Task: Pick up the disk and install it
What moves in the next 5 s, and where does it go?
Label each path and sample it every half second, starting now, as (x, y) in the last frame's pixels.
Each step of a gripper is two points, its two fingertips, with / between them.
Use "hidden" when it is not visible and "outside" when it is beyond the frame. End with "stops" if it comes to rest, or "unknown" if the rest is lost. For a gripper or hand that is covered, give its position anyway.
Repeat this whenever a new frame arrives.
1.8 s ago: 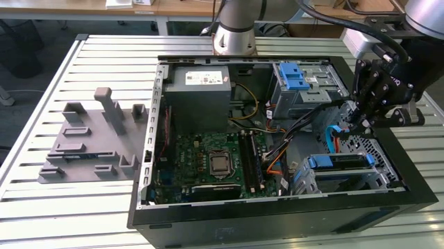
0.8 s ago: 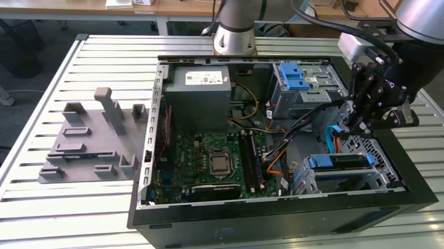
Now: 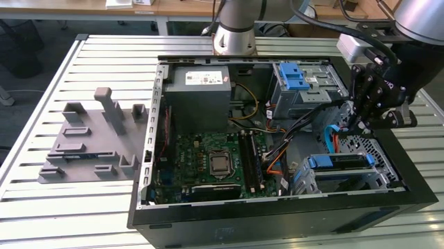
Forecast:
black robot gripper: (344, 130)/(348, 133) (344, 133)/(349, 136) (345, 135)/(349, 139) (345, 138)/(349, 142) (345, 141)/(349, 144) (345, 143)/(349, 147) (345, 146)/(349, 149) (345, 148)/(350, 152) stops

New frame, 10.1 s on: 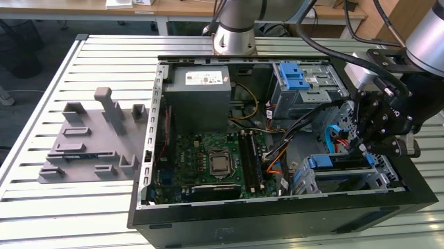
black robot gripper: (346, 149)/(350, 153) (346, 149)/(350, 153) (346, 149)/(350, 153) (348, 148)/(352, 151) (351, 144)/(355, 147) (351, 141)/(355, 145) (347, 140)/(351, 144) (344, 139)/(348, 142) (343, 137)/(347, 140) (340, 135)/(344, 138) (339, 133)/(343, 137)

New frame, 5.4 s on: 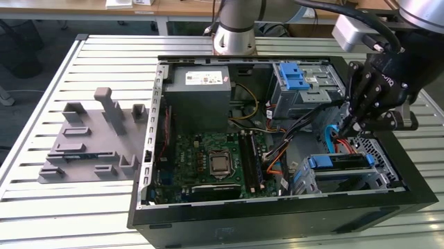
black robot gripper: (338, 133)/(342, 136) (337, 133)/(341, 136) (336, 133)/(340, 137) (335, 133)/(339, 137) (334, 133)/(338, 137) (333, 133)/(337, 137) (332, 133)/(336, 137) (331, 133)/(336, 138) (331, 135)/(335, 139) (332, 139)/(337, 143) (333, 143)/(338, 147)

